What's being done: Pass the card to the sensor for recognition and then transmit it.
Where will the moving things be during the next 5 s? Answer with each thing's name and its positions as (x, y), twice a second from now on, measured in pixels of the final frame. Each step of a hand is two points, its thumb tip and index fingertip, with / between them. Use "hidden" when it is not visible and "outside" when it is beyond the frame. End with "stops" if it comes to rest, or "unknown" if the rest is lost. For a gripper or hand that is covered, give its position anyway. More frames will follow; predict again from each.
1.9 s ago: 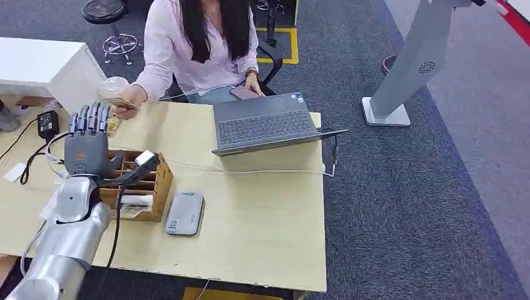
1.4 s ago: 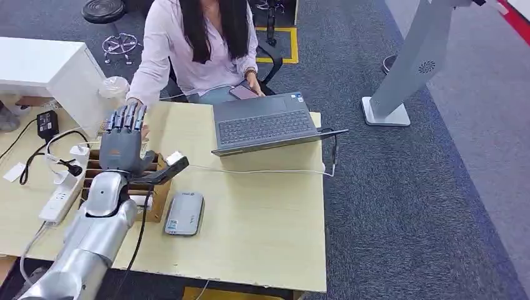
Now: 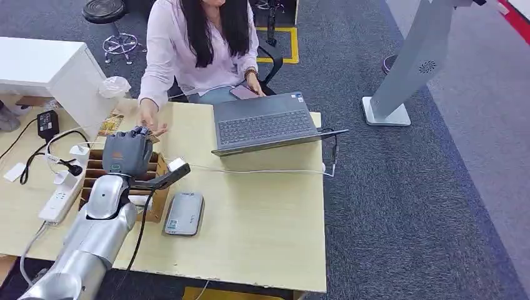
tan printed card: (147, 138) (158, 151) (161, 161) (176, 181) (188, 193) (195, 202) (188, 193) (162, 157) (136, 129) (123, 117) (137, 117)
gray card reader: (185, 214) (185, 214) (185, 214) (185, 214) (185, 214) (182, 213) (174, 211) (169, 210) stops
five-fingered robot hand: (150, 139)/(147, 131) (159, 153)/(156, 145) (159, 163)/(158, 154) (176, 185)/(175, 177) (188, 195)/(188, 184) (196, 203)/(196, 190) (190, 194)/(189, 182) (164, 160)/(161, 149) (136, 133)/(133, 122) (123, 122)/(119, 109) (123, 124)/(117, 100)
human hand on the left: (166, 126)/(155, 138) (218, 92)/(219, 98) (231, 85)/(235, 91) (230, 85)/(235, 91) (237, 83)/(240, 94) (241, 83)/(244, 96) (241, 84)/(245, 96) (241, 83)/(245, 95) (214, 89)/(218, 101) (146, 104)/(150, 115) (136, 114)/(136, 124)

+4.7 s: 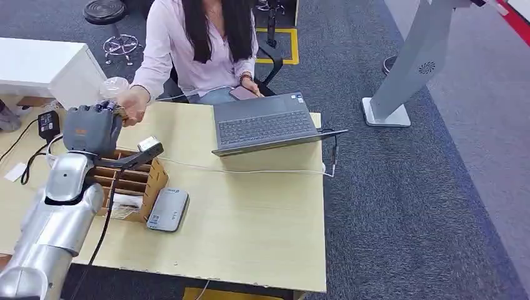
tan printed card: (118, 112) (151, 121) (184, 130) stops
five-fingered robot hand: (118, 118)/(113, 104) (126, 129)/(119, 97) (133, 140)/(125, 90) (146, 221)/(131, 179) (144, 246)/(128, 205) (128, 243)/(116, 198) (113, 234)/(105, 186) (115, 225)/(106, 176) (118, 226)/(109, 179) stops
human hand on the left: (118, 110)/(123, 120) (147, 116)/(146, 126) (176, 123)/(169, 132) (222, 92)/(225, 99) (231, 86)/(239, 93) (231, 85)/(241, 94) (231, 83)/(240, 94) (229, 83)/(238, 94) (229, 84)/(239, 95) (223, 87)/(229, 96) (198, 106)/(194, 112)

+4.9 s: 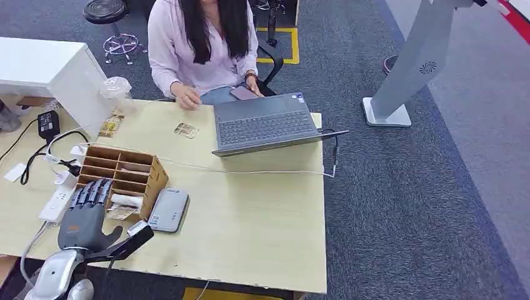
tan printed card: (121, 212) (121, 212) (120, 211) (120, 211) (118, 196) (115, 181) (113, 167) (102, 131) (94, 106) (98, 118) (100, 117)
five-fingered robot hand: (120, 227)/(110, 181) (118, 221)/(111, 187) (111, 212)/(112, 202) (111, 212)/(112, 201) (109, 198)/(109, 187) (107, 183)/(106, 172) (105, 168)/(103, 157) (94, 131)/(92, 119) (86, 104)/(84, 91) (90, 120)/(88, 106) (95, 130)/(91, 107)
human hand on the left: (200, 102)/(196, 107) (190, 122)/(186, 131) (190, 122)/(186, 131) (190, 122)/(186, 131) (183, 117)/(179, 129) (176, 113)/(172, 127) (170, 109)/(165, 125) (129, 115)/(123, 124) (98, 122)/(91, 125) (106, 124)/(97, 134) (110, 123)/(102, 132)

